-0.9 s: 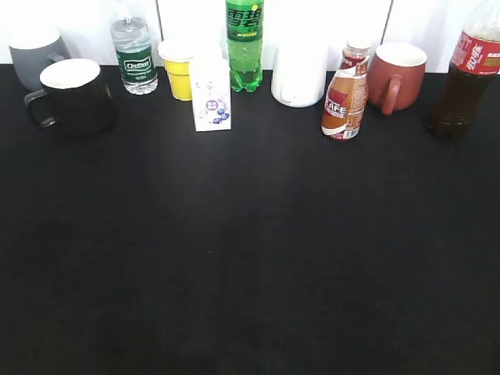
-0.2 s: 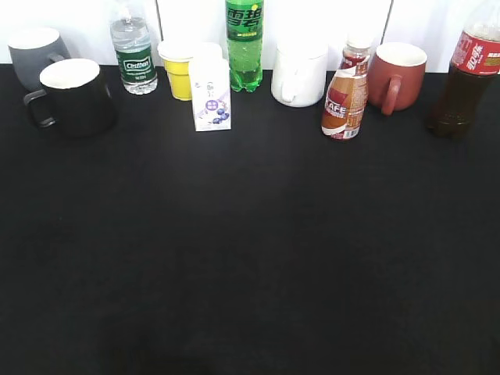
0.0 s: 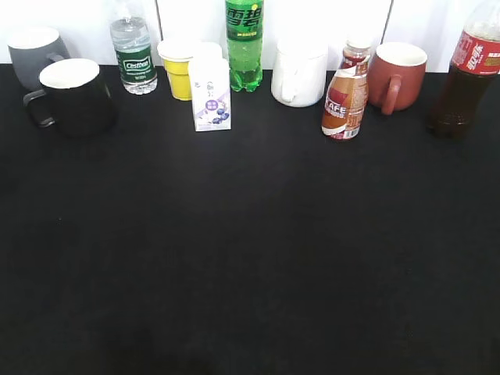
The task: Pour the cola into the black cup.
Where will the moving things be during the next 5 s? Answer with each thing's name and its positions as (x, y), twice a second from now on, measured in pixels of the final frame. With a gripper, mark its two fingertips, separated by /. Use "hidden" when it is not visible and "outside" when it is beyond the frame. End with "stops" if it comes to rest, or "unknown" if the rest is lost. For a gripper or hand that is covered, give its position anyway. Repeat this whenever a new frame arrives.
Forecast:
black mug with white interior: (75, 98) (74, 98) (69, 104) (66, 105) (63, 105) (65, 107) (169, 147) (190, 164) (192, 173) (194, 180) (195, 183)
cola bottle with red label: (470, 70) (470, 70) (470, 70) (471, 70) (472, 69) (470, 61) (411, 19) (328, 81) (318, 87) stops
robot's left gripper: outside (8, 110)/(36, 110) (33, 99)/(37, 99) (18, 88)/(21, 88) (23, 84)/(27, 85) (25, 84)/(29, 85) (147, 111)/(149, 113) (171, 120)/(174, 122) (175, 129)/(177, 132) (180, 134)/(182, 136) (181, 133)/(184, 135)
robot's right gripper: outside outside outside (487, 52)/outside (457, 91)/outside (453, 96)/(480, 98) (373, 50)/(404, 31) (336, 103)/(350, 69) (341, 79)/(348, 43) (344, 71)/(350, 36) (344, 71)/(350, 36)

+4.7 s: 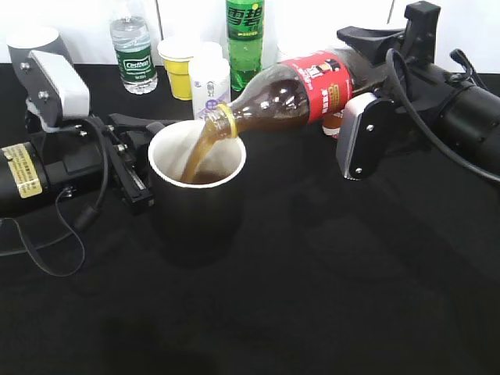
black mug with white interior: (195, 183) (195, 183) (180, 157) (136, 121) (90, 105) (79, 101) stops
cola bottle with red label: (314, 89) (318, 86) (348, 61) (410, 44) (466, 54) (483, 45) (480, 67) (472, 71) stops
robot's left gripper: (181, 133)/(184, 135) (181, 133)/(184, 135) (172, 122)/(175, 124) (29, 86)/(32, 86) (41, 93)/(49, 93) outside/(7, 105) outside/(21, 96) outside/(23, 118) outside outside outside
robot's right gripper: (344, 71)/(350, 36) (344, 71)/(350, 36) (332, 88)/(357, 59) (423, 76)/(455, 77) (446, 74)/(478, 77) (486, 39)/outside (453, 95)/(478, 97) (461, 97)/outside outside outside outside

